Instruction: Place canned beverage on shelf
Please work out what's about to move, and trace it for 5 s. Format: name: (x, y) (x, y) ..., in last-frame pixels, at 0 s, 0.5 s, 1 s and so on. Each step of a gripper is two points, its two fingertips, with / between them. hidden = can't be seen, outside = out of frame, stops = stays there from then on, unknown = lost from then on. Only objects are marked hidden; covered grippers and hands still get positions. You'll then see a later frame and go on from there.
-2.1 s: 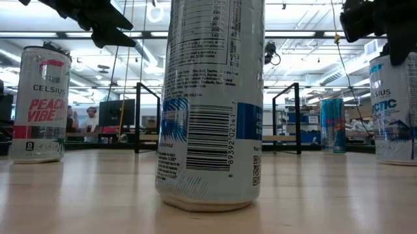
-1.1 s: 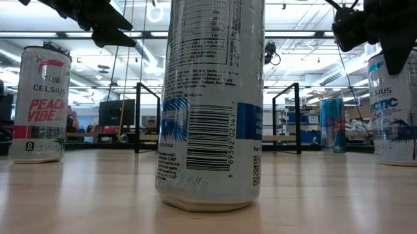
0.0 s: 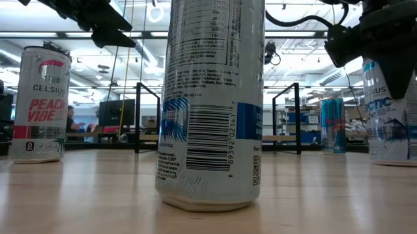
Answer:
white and blue Celsius Arctic Vibe can: (393, 109) (353, 93) (313, 76) (273, 60) (262, 73) (265, 87) (266, 90) (267, 96) (268, 98) stops
robot's right gripper: (399, 98)/(402, 108) (389, 101)/(393, 109) (327, 75)/(331, 88) (275, 57)/(277, 65) (265, 71)/(264, 74) (280, 86)/(272, 88) (279, 89)/(272, 91) (278, 91)/(272, 94) (278, 94)/(272, 98) stops

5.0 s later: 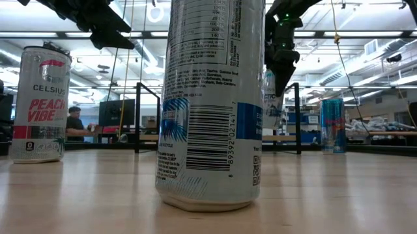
white and blue Celsius Arctic Vibe can: (269, 99) (268, 100) (268, 102) (267, 104) (267, 105) (267, 106) (267, 106) (267, 106) (268, 107) (270, 109) (267, 109)
robot's right gripper: (278, 95)/(274, 100) (282, 99)/(277, 103) (277, 98)/(273, 102) (275, 98)/(270, 102) (274, 99)/(272, 102) (283, 97)/(282, 102) (267, 84)/(272, 88) (266, 83)/(272, 87) (271, 84)/(271, 87) (275, 88)/(271, 89) (271, 89)/(266, 90)

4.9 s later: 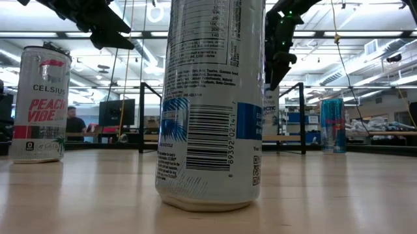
robot's right gripper: (271, 89)/(266, 90) (272, 88)/(266, 90) (268, 90)/(264, 93) (269, 92)/(264, 93) (269, 93)/(265, 92) (269, 87)/(266, 85) (272, 65)/(272, 65) (296, 60)/(301, 63) (320, 74)/(330, 74) (330, 89)/(341, 88) (324, 95)/(336, 93)

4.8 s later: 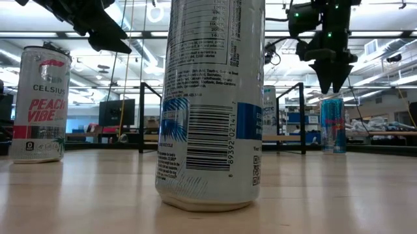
blue Red Bull can: (333, 126) (333, 126) (333, 126) (334, 126) (332, 112) (305, 91) (262, 70) hidden hidden hidden hidden
robot's right gripper: (325, 94)/(337, 92) (323, 95)/(336, 93) (329, 108)/(342, 105) (330, 109)/(339, 107) (333, 95)/(342, 95) (311, 66)/(320, 73) (261, 51)/(269, 56) (239, 69)/(246, 72) (239, 92)/(246, 93) (240, 96)/(246, 97) (238, 95)/(245, 97)

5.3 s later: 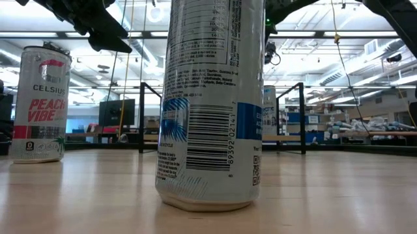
robot's right gripper: (234, 94)/(241, 96) (237, 84)/(244, 85) (242, 88)/(250, 91) (242, 89)/(250, 91) (242, 90)/(250, 93) (241, 90)/(250, 93) (238, 88)/(247, 92) (235, 87)/(245, 92) (223, 76)/(231, 85) (214, 68)/(220, 79) (209, 65)/(214, 75)

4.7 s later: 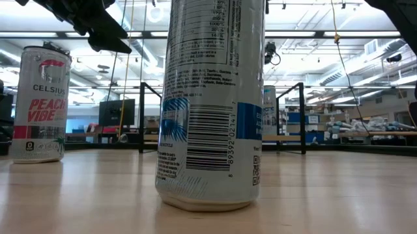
robot's left gripper: (131, 51)/(127, 37) (128, 55)/(125, 40) (124, 60)/(121, 46) (124, 60)/(121, 45) (123, 62)/(118, 48) (121, 64)/(116, 51) (118, 66)/(113, 54) stops
robot's right gripper: (210, 65)/(215, 76) (208, 65)/(214, 75) (202, 47)/(208, 66) (223, 19)/(220, 53) (250, 19)/(253, 49) outside/(300, 29) outside/(374, 2) outside outside outside outside

